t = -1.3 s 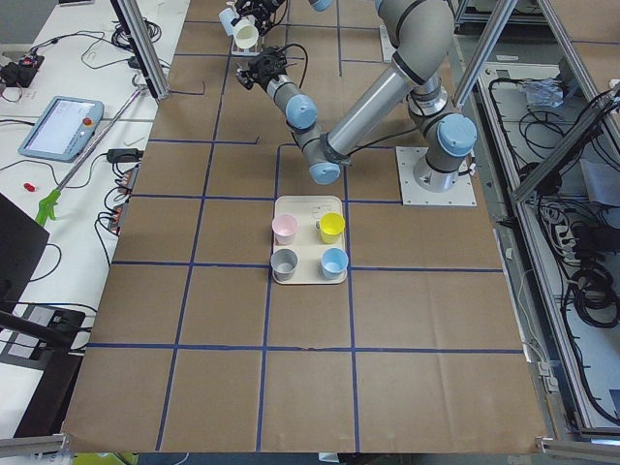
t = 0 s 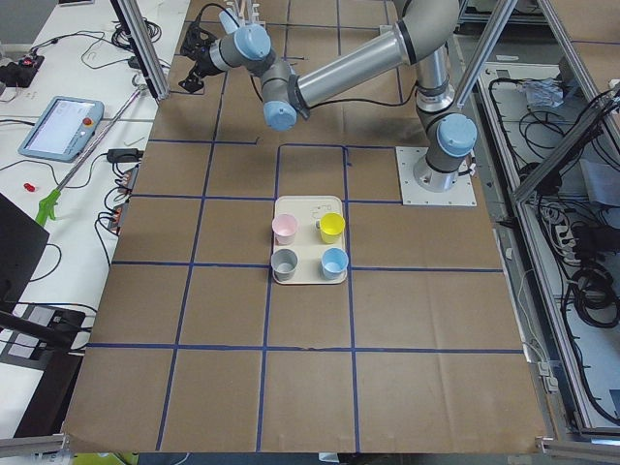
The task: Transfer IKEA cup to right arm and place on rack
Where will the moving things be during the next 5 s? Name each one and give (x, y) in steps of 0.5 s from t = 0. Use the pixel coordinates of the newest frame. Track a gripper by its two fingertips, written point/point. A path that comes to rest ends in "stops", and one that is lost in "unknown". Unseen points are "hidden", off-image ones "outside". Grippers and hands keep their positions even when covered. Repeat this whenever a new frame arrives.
robot's left gripper: (182, 85)/(190, 60) (208, 85)/(210, 61) (253, 83)/(254, 63) (263, 87)/(263, 67) (264, 95)/(263, 75) (267, 88)/(267, 68) stops

